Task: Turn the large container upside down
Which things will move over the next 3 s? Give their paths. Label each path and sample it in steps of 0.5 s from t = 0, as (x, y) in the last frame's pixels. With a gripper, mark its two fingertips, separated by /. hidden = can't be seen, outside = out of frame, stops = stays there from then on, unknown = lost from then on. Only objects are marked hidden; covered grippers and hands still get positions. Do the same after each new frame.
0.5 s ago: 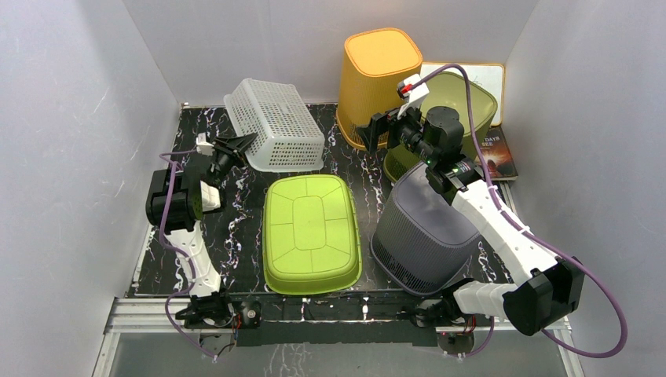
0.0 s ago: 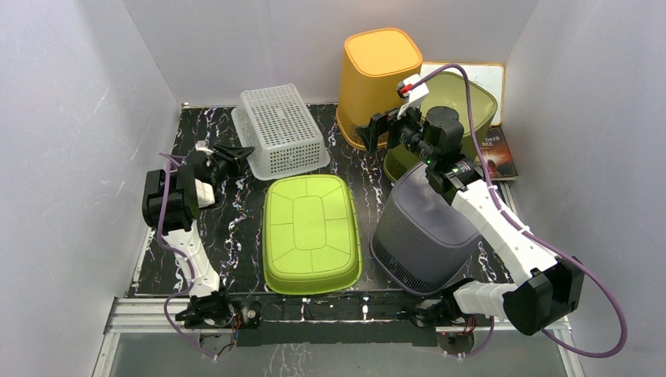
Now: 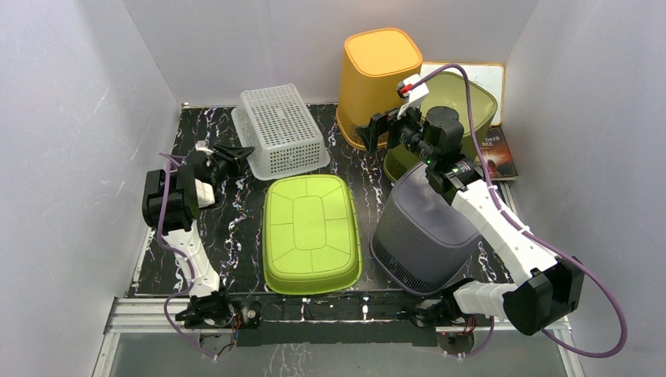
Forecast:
robot's left gripper: (254, 157)/(254, 149) (234, 169)/(246, 148) (208, 157)/(231, 139) (253, 163)/(280, 160) (279, 191)/(307, 194) (271, 190)/(300, 192) (270, 190)/(299, 192)
robot's right gripper: (356, 127)/(385, 112) (355, 130)/(383, 115) (354, 130)/(383, 119) (341, 126)/(369, 114) (326, 117)/(355, 103) (315, 150)/(344, 137) (320, 147)/(353, 139)

